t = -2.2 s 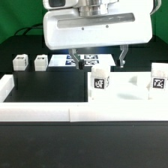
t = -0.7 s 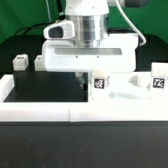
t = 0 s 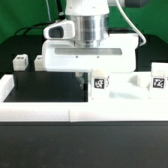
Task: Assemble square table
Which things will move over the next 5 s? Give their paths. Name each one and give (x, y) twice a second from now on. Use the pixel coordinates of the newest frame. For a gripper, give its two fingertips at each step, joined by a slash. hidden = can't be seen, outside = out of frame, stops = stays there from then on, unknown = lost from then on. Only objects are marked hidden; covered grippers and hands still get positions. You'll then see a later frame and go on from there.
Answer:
white square tabletop: (127, 91) (114, 89) (110, 85) (103, 82) (98, 81) (106, 80) (101, 81) (99, 82) (98, 82) (103, 85) (109, 86)
white table leg: (101, 82) (88, 81) (98, 77) (109, 72) (121, 69) (132, 65) (129, 63) (131, 61) (132, 60) (131, 61) (133, 62)
white table leg: (159, 81) (144, 78) (142, 70) (134, 62) (124, 56) (116, 53) (106, 53) (101, 53) (94, 54) (89, 56) (89, 57)
gripper: (88, 90)/(91, 90) (74, 91)/(77, 90) (73, 91)/(76, 90) (76, 92)/(78, 91) (91, 94)/(91, 93) (103, 93)/(102, 92) (111, 93)/(109, 92) (120, 93)/(117, 92) (127, 92)/(124, 91) (142, 94)/(139, 94) (146, 95)/(143, 95)

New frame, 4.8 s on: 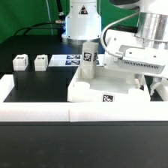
white square tabletop: (109, 86) (110, 87) (116, 87) (119, 84) (117, 86) (115, 88) (114, 89) stops
white table leg: (134, 62) (134, 62) (141, 63) (143, 62) (142, 63) (141, 63) stops
white table leg: (90, 57) (90, 57) (96, 56) (98, 55) (96, 57) (94, 60) (93, 62) stops
gripper: (147, 95)/(144, 94) (145, 95)/(143, 95) (153, 97)/(150, 96) (155, 94)/(152, 94) (153, 97)/(131, 91) (153, 98)/(124, 90) (153, 98)/(123, 90) (124, 57)/(95, 43) (82, 58)/(58, 44) (79, 58)/(61, 45) (37, 53)/(43, 44)

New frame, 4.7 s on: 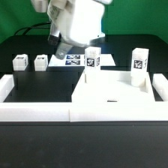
gripper: (62, 57)/(53, 45) (26, 54)/(39, 47) (26, 54)/(46, 49) (11, 56)/(38, 56) (22, 56)/(47, 54) (27, 56)/(52, 54) (28, 60)/(52, 58) (30, 60)/(53, 58) (30, 62)/(52, 61) (35, 62)/(47, 61) (36, 62)/(46, 61)

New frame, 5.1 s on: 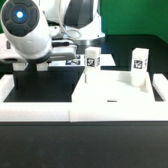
white table leg: (42, 63) (43, 62) (41, 51) (39, 40) (43, 30) (54, 21) (58, 14) (123, 30) (146, 55) (152, 60) (144, 68)
gripper: (36, 62)/(46, 61) (37, 62)/(46, 61) (36, 62)/(45, 61) (38, 37)/(49, 36) (31, 35)/(42, 34) (51, 11)/(65, 10) (51, 6)/(65, 6) (116, 23)/(131, 22) (139, 49)/(153, 48) (144, 52)/(160, 51) (135, 59)/(151, 59)

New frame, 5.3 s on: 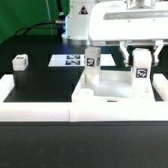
white square tabletop: (114, 89) (117, 89) (118, 89) (124, 87) (126, 87) (126, 87) (126, 87) (126, 87) (122, 86) (118, 86) (118, 86)
white table leg: (140, 64) (138, 63) (134, 62) (141, 61) (143, 60) (143, 61) (143, 61) (143, 61) (143, 61) (142, 61) (144, 62)
white table leg: (93, 62) (91, 63) (88, 64) (95, 61) (98, 61) stops
white table leg: (141, 73) (149, 73) (152, 76) (156, 75) (157, 75) (156, 75) (157, 75) (155, 75) (149, 74) (144, 74) (145, 75)
gripper: (134, 65)/(149, 65) (142, 65)/(157, 65) (143, 67)/(159, 67) (151, 70)/(165, 70) (144, 69)/outside (140, 69)/outside (149, 61)/outside (135, 70)/(166, 69) (129, 69)/(161, 69) (137, 69)/(152, 70) (142, 69)/(154, 72)

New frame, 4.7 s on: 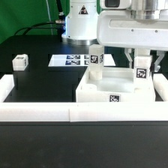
white square tabletop: (116, 85) (119, 87) (122, 90) (123, 90) (123, 91) (123, 91) (123, 91) (123, 90) (123, 90) (126, 91) (126, 91)
white table leg: (142, 61) (145, 63) (140, 64) (140, 64) (141, 64) (141, 64) (141, 64) (141, 64) (141, 64) (143, 64) (143, 64)
white table leg: (96, 59) (98, 61) (93, 64) (93, 64) (94, 65) (94, 65) (94, 65) (94, 64) (94, 64) (96, 65) (96, 65)
white table leg: (143, 74) (147, 76) (152, 79) (153, 80) (154, 80) (154, 80) (154, 80) (153, 80) (153, 80) (156, 80) (156, 80)
gripper: (138, 69)/(152, 70) (146, 70)/(158, 74) (156, 75)/(164, 80) (160, 74)/(166, 83) (151, 72)/outside (146, 73)/outside (140, 75)/outside (141, 76)/(162, 79) (145, 76)/(159, 79) (151, 76)/(160, 81) (152, 77)/(154, 82)

